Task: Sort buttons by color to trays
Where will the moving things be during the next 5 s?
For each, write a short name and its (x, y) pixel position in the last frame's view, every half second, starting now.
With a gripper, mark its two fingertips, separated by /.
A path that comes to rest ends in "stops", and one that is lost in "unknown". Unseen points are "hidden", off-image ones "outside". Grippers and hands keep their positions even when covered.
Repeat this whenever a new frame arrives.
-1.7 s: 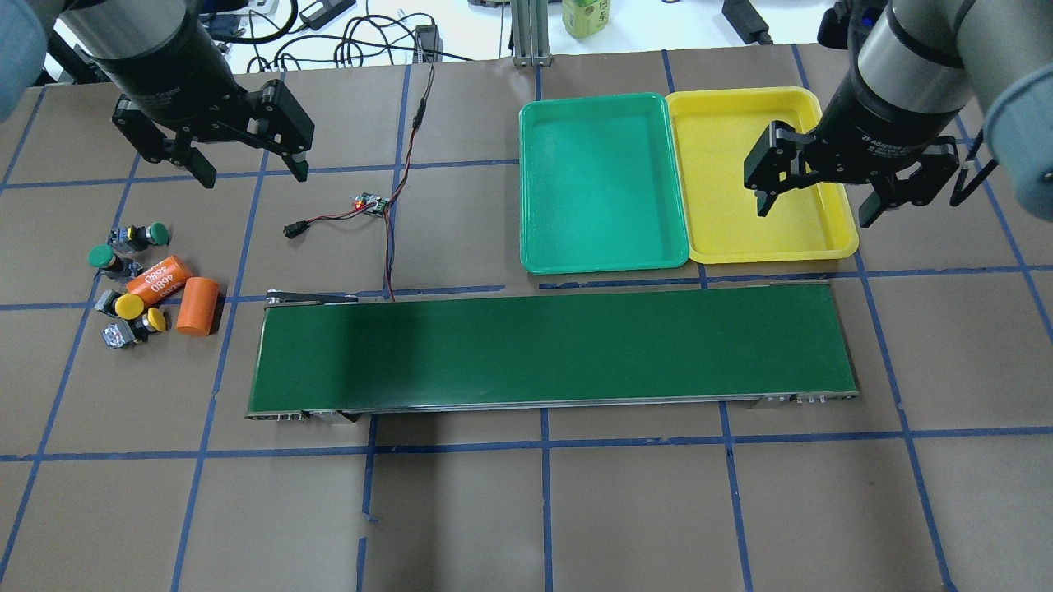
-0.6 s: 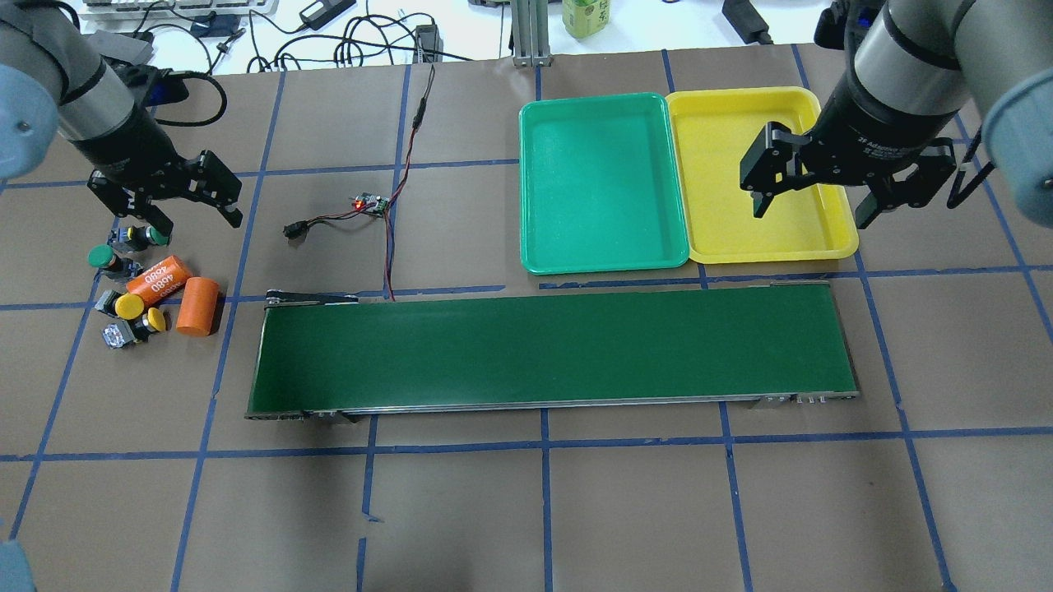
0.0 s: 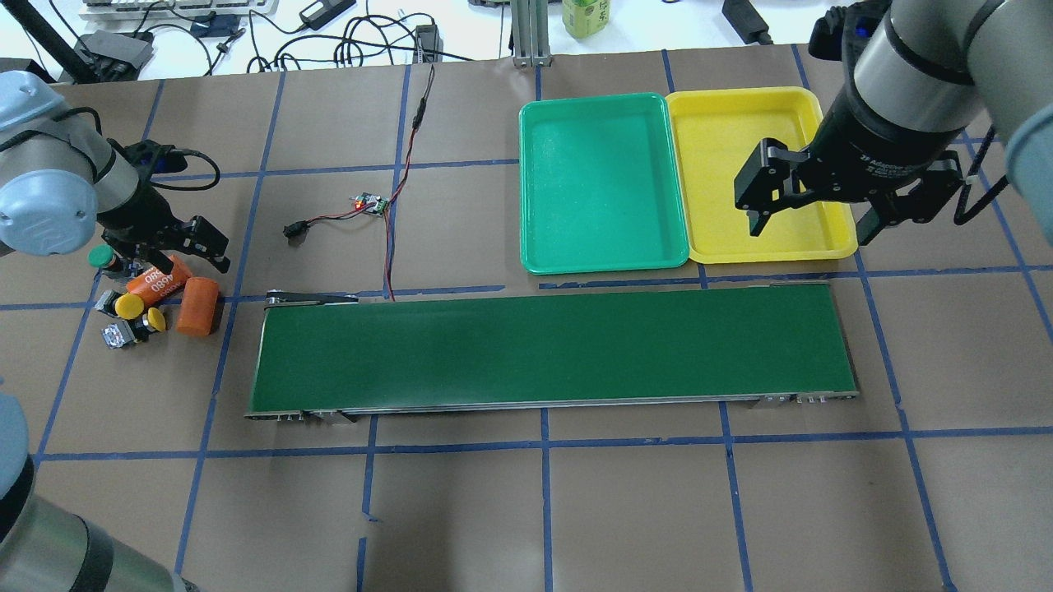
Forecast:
plain orange cylinder: (197, 306) (198, 307) (200, 308) (244, 316) (288, 325) (326, 333) (335, 339) (347, 342) (360, 342) (372, 341) (385, 341)
robot's left gripper: (168, 273)/(221, 270) (169, 303)/(219, 301) (190, 317)/(219, 317) (221, 272)/(246, 283) (283, 298)/(296, 323) (317, 333)/(318, 363) (314, 320)/(314, 371) (246, 261)/(252, 316) (161, 230)/(181, 267) (155, 251)/(176, 284) (159, 261)/(175, 297)

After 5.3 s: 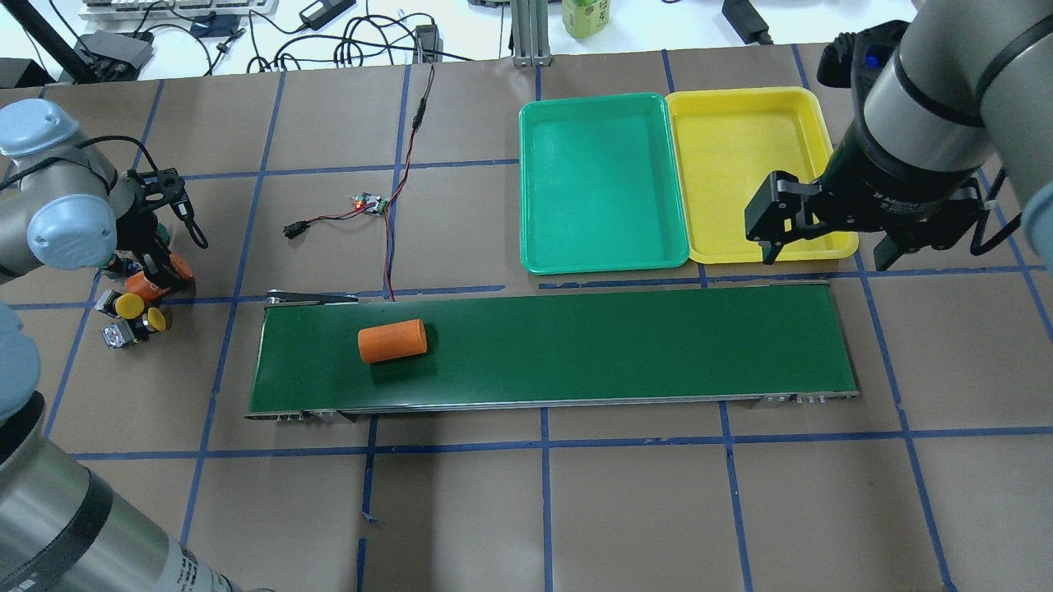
plain orange cylinder: (392, 340) (405, 340) (415, 340) (427, 340) (440, 340) (453, 340) (468, 340) (479, 340) (491, 340) (504, 339) (516, 339)
orange cylinder marked 4680: (158, 278) (184, 267) (260, 316) (312, 346) (332, 352) (351, 358) (366, 359) (377, 359) (390, 358) (402, 357) (414, 357)
green push button: (114, 261) (114, 261) (114, 261) (114, 261) hidden hidden (114, 261) (114, 261) (115, 259) (118, 256) (161, 262)
robot's left gripper: (166, 266)/(178, 292) (200, 253)/(207, 277) (304, 316)/(303, 348) (346, 347)/(345, 381) (309, 305)/(309, 366) (152, 278)/(166, 327) (61, 226)/(91, 263) (69, 239)/(106, 264) (83, 260)/(123, 278) (95, 266)/(114, 273) (122, 250)/(145, 252)
robot's right gripper: (769, 254)/(872, 261) (769, 283)/(871, 291) (770, 281)/(873, 289) (774, 288)/(877, 295) (776, 295)/(879, 303) (774, 298)/(876, 306) (773, 301)/(875, 309) (773, 301)/(876, 309) (774, 302)/(876, 310) (771, 304)/(874, 313) (754, 305)/(855, 316)

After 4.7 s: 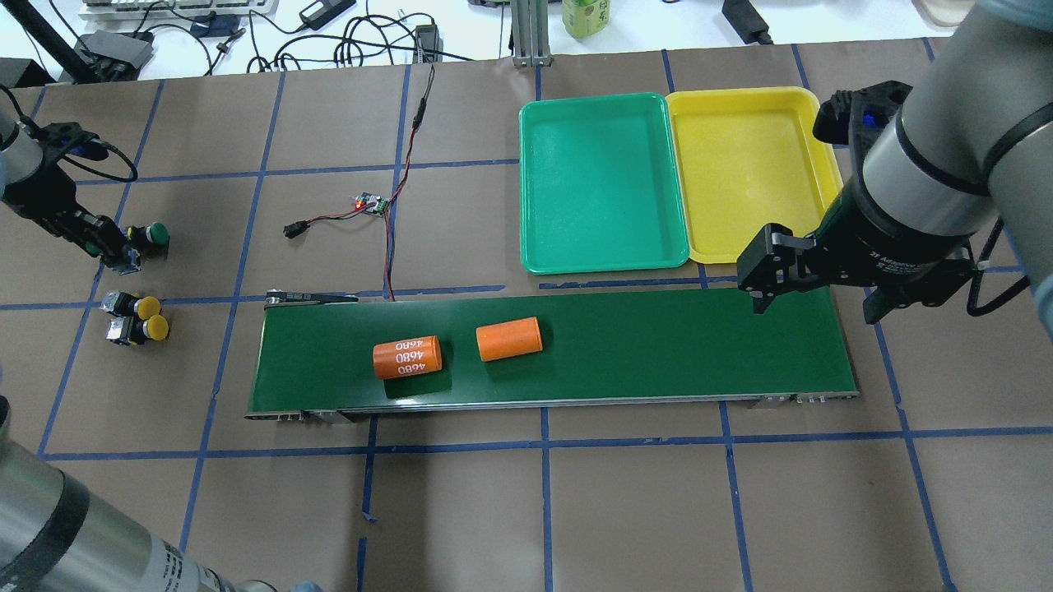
plain orange cylinder: (508, 339) (520, 339) (533, 339) (545, 338) (556, 337) (568, 337) (580, 336) (591, 335) (603, 335) (614, 335) (626, 334)
orange cylinder marked 4680: (406, 357) (418, 357) (431, 357) (443, 356) (454, 355) (466, 354) (477, 349) (487, 344) (499, 346) (511, 344) (522, 342)
green push button: (118, 255) (186, 266) (260, 294) (305, 319) (325, 334) (337, 346) (351, 350) (369, 347) (398, 344) (433, 339) (448, 339)
robot's left gripper: (95, 260)/(115, 266) (155, 258)/(180, 258) (248, 303)/(276, 299) (291, 331)/(318, 327) (317, 341)/(344, 341) (325, 353)/(349, 358) (332, 345)/(382, 359) (355, 341)/(415, 355) (391, 342)/(453, 336) (341, 318)/(404, 307) (166, 282)/(229, 282)

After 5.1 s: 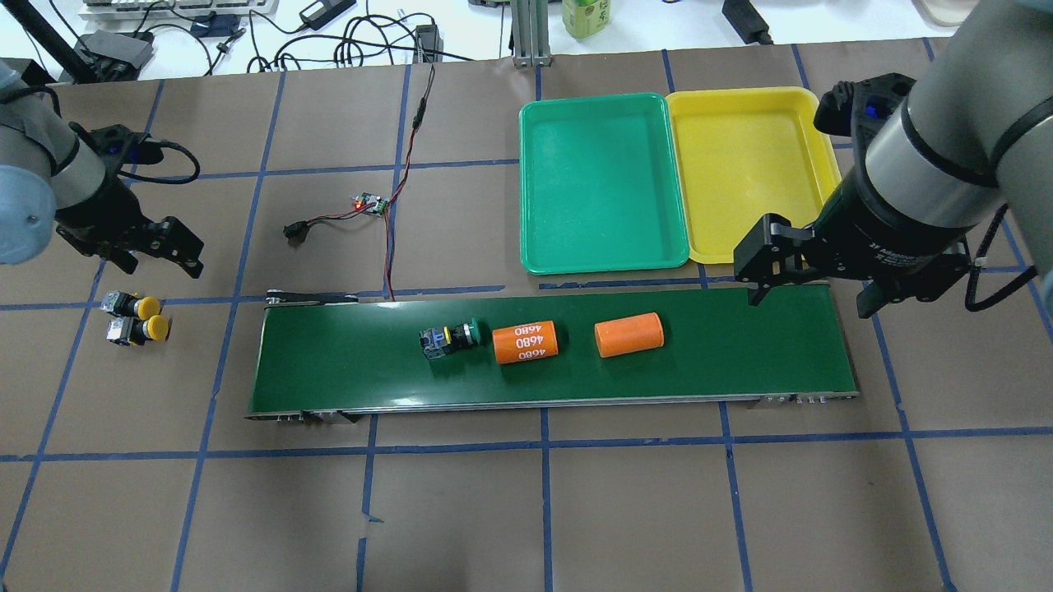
plain orange cylinder: (629, 334) (640, 334) (652, 333) (665, 332) (678, 332) (690, 332) (703, 331) (716, 331) (729, 331) (741, 331) (754, 331)
orange cylinder marked 4680: (525, 342) (536, 342) (548, 342) (561, 340) (574, 340) (586, 340) (600, 339) (613, 339) (625, 339) (639, 339) (652, 339)
green push button: (451, 339) (462, 338) (474, 337) (486, 337) (499, 335) (510, 335) (522, 335) (536, 334) (550, 334) (562, 334) (575, 334)
green push button: hidden hidden (140, 237) (140, 237) (143, 242) (145, 247) (190, 261) (300, 335) (345, 349) (358, 350) (372, 352)
robot's left gripper: (132, 272)/(193, 275) (77, 219)/(124, 239) (84, 214)/(118, 244) (102, 227)/(135, 254) (123, 241)/(145, 259) (133, 255)/(145, 264) (173, 250)/(190, 257) (291, 338)/(313, 339) (328, 354)/(351, 352) (274, 307)/(339, 300) (151, 257)/(212, 260)
robot's right gripper: (754, 296)/(854, 308) (756, 296)/(857, 308) (759, 296)/(860, 308) (775, 342)/(882, 355) (794, 410)/(911, 424) (798, 423)/(917, 437) (790, 385)/(904, 405) (749, 363)/(835, 433) (747, 331)/(795, 417) (708, 300)/(742, 380) (632, 267)/(657, 336)

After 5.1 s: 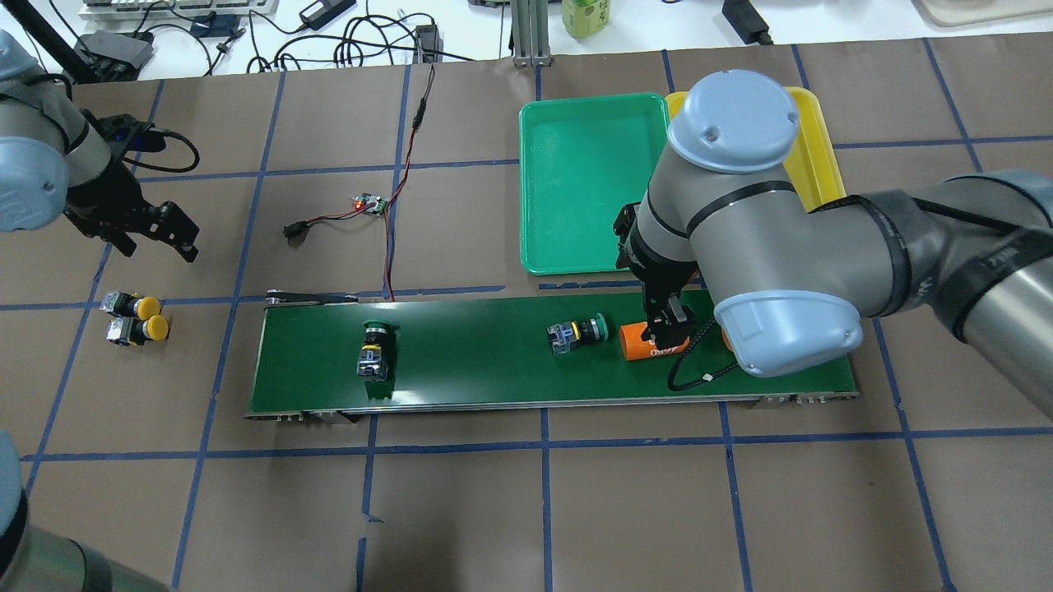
plain orange cylinder: (757, 331) hidden (790, 327) (801, 327) (812, 327) (826, 325) (847, 323) (880, 304) (889, 304) hidden hidden
orange cylinder marked 4680: (655, 339) (663, 337) hidden hidden hidden hidden (736, 335) (750, 334) (764, 333) (776, 332) (788, 332)
green push button: (577, 334) (588, 334) (602, 334) (613, 334) (626, 340) (631, 314) (620, 242) (612, 210) (606, 218) stops
green push button: (375, 352) (386, 350) (400, 350) (410, 349) (424, 348) (439, 347) (453, 347) (466, 346) (480, 345) (493, 345) (505, 344)
yellow push button: (132, 306) (132, 306) (132, 306) (132, 306) (132, 304) (135, 299) (143, 289) (236, 287) (321, 328) (352, 338) (366, 336)
robot's left gripper: (131, 256)/(190, 260) (104, 277)/(155, 285) (106, 288)/(155, 296) (105, 295)/(152, 304) (99, 299)/(146, 308) (106, 303)/(152, 308) (119, 290)/(160, 292) (212, 284)/(260, 285) (304, 337)/(355, 333) (319, 336)/(377, 331) (285, 309)/(347, 301)
robot's right gripper: (627, 268)/(651, 334) (609, 281)/(628, 344) (590, 306)/(610, 367) (608, 311)/(627, 369) (622, 335)/(634, 369) (625, 320)/(632, 341) (612, 230)/(618, 250) (603, 200)/(609, 218) (613, 186)/(630, 231) (631, 223)/(663, 275) (651, 285)/(720, 322)

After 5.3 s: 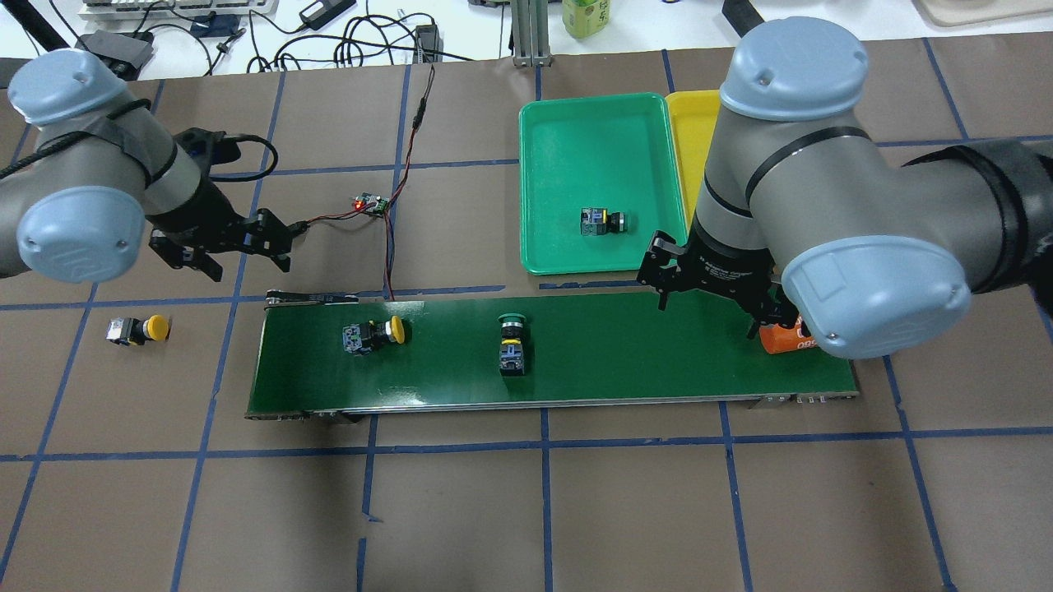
orange cylinder marked 4680: (795, 332) (808, 331) (818, 331) (849, 327) hidden hidden hidden (854, 296) stops
green push button: (512, 344) (525, 344) (539, 343) (551, 342) (565, 342) (579, 342) (592, 342) (606, 307) (618, 212) (652, 184) (645, 206)
yellow push button: (373, 335) (387, 335) (400, 334) (411, 334) (423, 334) (437, 333) (449, 332) (463, 332) (473, 332) (486, 331) (494, 331)
yellow push button: (138, 329) (138, 329) (138, 329) (137, 331) (135, 334) (166, 323) (233, 296) (321, 331) (354, 339) (369, 340) (377, 340)
robot's left gripper: (221, 282)/(283, 272) (109, 296)/(167, 293) (102, 310)/(156, 307) (98, 328)/(152, 323) (111, 335)/(161, 330) (112, 332)/(154, 331) (190, 295)/(238, 289) (296, 336)/(347, 323) (327, 344)/(381, 331) (300, 300)/(366, 290) (234, 233)/(315, 228)
robot's right gripper: (667, 304)/(746, 331) (667, 320)/(751, 334) (631, 315)/(710, 327) (583, 321)/(654, 330) (558, 341)/(626, 347) (560, 359)/(623, 364) (568, 366)/(617, 369) (589, 335)/(613, 338) (601, 227)/(625, 232) (639, 192)/(661, 195) (634, 191)/(676, 198)

